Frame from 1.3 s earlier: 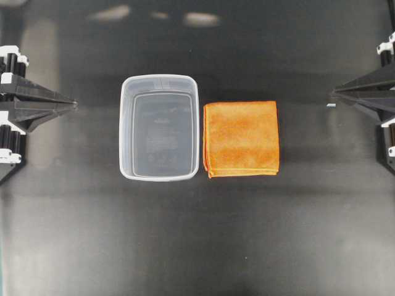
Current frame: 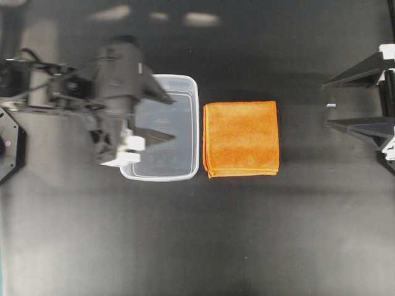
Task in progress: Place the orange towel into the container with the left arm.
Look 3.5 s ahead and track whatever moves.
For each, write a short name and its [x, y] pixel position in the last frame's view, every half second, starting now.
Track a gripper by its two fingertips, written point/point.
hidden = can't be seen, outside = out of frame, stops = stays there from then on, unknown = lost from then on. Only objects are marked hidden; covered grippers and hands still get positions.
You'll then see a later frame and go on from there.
orange towel: [241, 139] [241, 139] [241, 139] [242, 141] [243, 129] [195, 119] [162, 119] [162, 119]
robot's left gripper: [173, 96]/[174, 137] [233, 100]/[231, 144] [242, 113]/[241, 151] [244, 125]/[243, 150] [253, 125]/[253, 131] [185, 102]/[185, 109] [159, 105]/[159, 112] [161, 99]/[161, 126]
robot's right gripper: [339, 123]/[335, 76] [365, 118]/[359, 70] [375, 117]/[368, 69] stops

